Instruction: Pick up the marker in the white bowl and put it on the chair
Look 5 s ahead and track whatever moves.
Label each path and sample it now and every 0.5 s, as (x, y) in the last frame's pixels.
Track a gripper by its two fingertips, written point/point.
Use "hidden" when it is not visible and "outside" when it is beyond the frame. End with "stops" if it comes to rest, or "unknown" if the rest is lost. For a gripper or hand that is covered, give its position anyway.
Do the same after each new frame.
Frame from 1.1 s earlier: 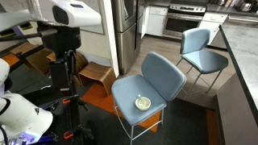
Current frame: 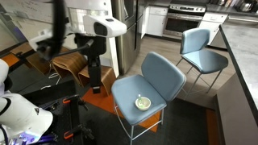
gripper: (98, 92)/(96, 76) (119, 84)/(119, 72) (132, 83)/(136, 73) (134, 84)/(141, 78) (137, 94)/(144, 88) (138, 99)/(145, 94) (137, 101)/(143, 98) (137, 103)/(143, 99) (138, 103)/(143, 100) (140, 102)/(143, 101) (141, 102)/(142, 102)

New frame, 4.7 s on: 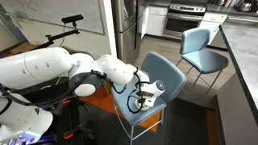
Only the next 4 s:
green marker: (141, 102) (141, 102) (142, 96) (140, 91) (134, 91) (127, 90) (125, 90) (123, 91) (120, 92)
gripper: (141, 102)/(142, 102) (140, 102)/(142, 101) (143, 98)/(145, 97) (138, 90)/(140, 89) (131, 89)/(132, 88) (126, 90)/(128, 89) (125, 90)/(126, 89) (123, 89)/(127, 88) (122, 90)/(129, 88)

